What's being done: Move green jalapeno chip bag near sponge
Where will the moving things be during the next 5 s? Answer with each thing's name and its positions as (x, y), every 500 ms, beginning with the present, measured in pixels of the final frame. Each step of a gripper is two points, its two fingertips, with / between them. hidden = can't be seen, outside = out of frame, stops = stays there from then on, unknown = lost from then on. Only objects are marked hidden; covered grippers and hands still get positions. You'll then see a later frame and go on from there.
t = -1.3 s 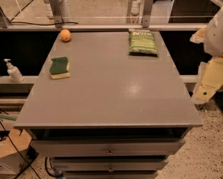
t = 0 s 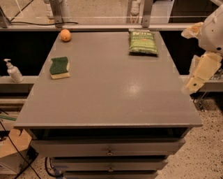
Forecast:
robot gripper with yellow fingers: (185, 92)/(182, 34) (176, 83)/(178, 31) (169, 74)/(176, 28) (162, 64)/(175, 25) (160, 62)/(175, 26) (152, 56)/(172, 26) (146, 51)/(169, 27) (143, 50)/(167, 29) (141, 50)/(164, 32) (139, 51)/(160, 35) (137, 52)/(157, 37)

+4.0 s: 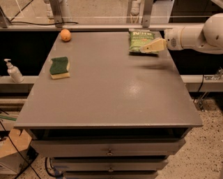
green jalapeno chip bag: (143, 42) (143, 42) (143, 42) (142, 42) (141, 42) (138, 37) (132, 27) (119, 31) (106, 35) (93, 41) (83, 52)
robot gripper with yellow fingers: (141, 50)/(164, 32) (139, 51)/(160, 35) (137, 52)/(157, 37) (137, 51)/(152, 40) (140, 49)/(144, 44) (138, 40)/(141, 36) (133, 30)/(136, 24) (122, 33)/(124, 28) (110, 37)/(112, 31) (98, 42)/(100, 37) (88, 51)/(90, 46)

